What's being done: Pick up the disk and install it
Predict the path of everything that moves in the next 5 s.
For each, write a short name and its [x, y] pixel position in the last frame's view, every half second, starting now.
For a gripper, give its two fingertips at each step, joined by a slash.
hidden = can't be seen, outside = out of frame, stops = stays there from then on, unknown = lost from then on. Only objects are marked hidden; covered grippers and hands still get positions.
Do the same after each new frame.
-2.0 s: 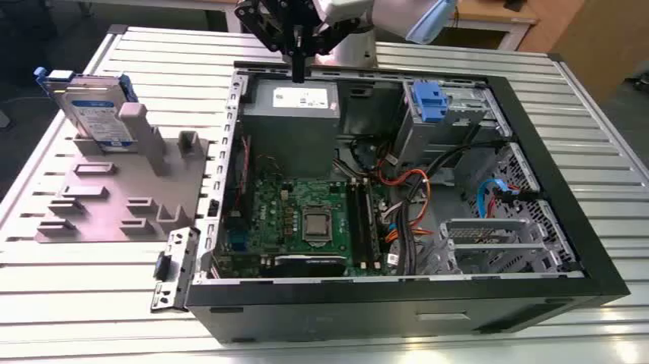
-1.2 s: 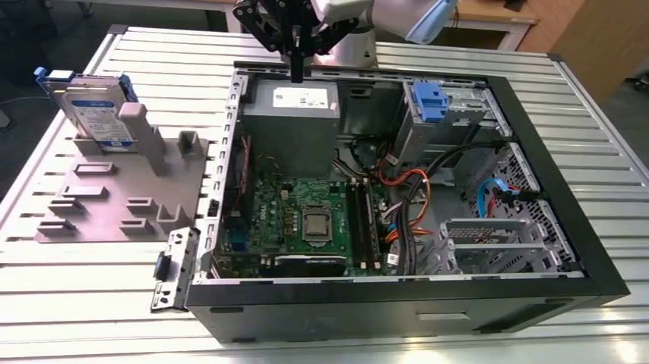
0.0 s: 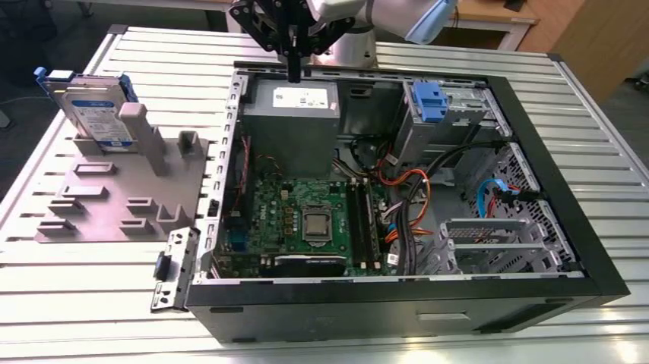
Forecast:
gripper: [298, 79]/[298, 79] [295, 79]/[294, 79] [294, 79]/[293, 79] [292, 79]/[291, 79] [288, 78]/[288, 78] [284, 78]/[283, 78] [282, 78]/[281, 78] stops

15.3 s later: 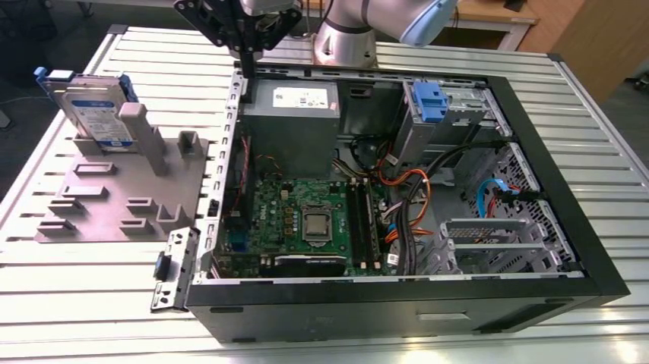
gripper: [255, 74]/[254, 74] [252, 74]/[251, 74] [250, 74]/[250, 74] [249, 74]/[248, 74] [248, 74]/[247, 74] [245, 74]/[245, 74] [242, 74]/[241, 74] [240, 73]/[239, 73] [235, 73]/[235, 73] stops

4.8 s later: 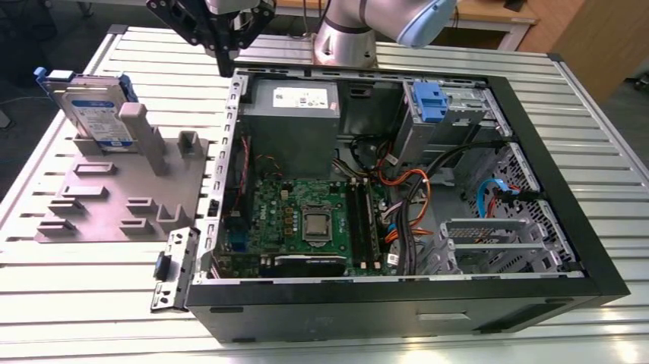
gripper: [233, 73]/[232, 73] [233, 72]/[232, 72] [231, 71]/[231, 71] [226, 71]/[225, 71] [221, 71]/[221, 71] [218, 68]/[218, 68] [212, 67]/[211, 67] [210, 67]/[209, 67] stops

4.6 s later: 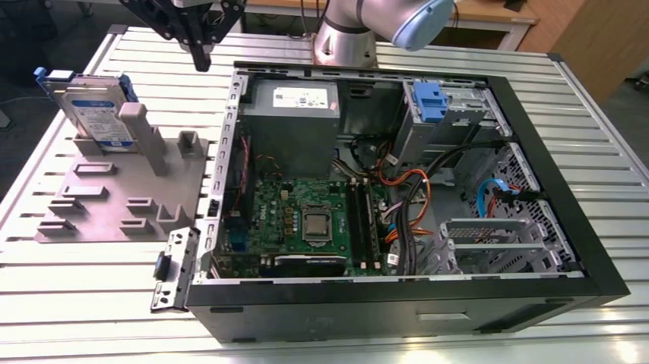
gripper: [209, 67]/[208, 67] [206, 67]/[205, 67] [203, 67]/[203, 67] [203, 67]/[202, 67] [202, 67]/[202, 67] [202, 67]/[201, 67] [201, 67]/[200, 67] [199, 67]/[199, 67] [198, 67]/[197, 67] stops

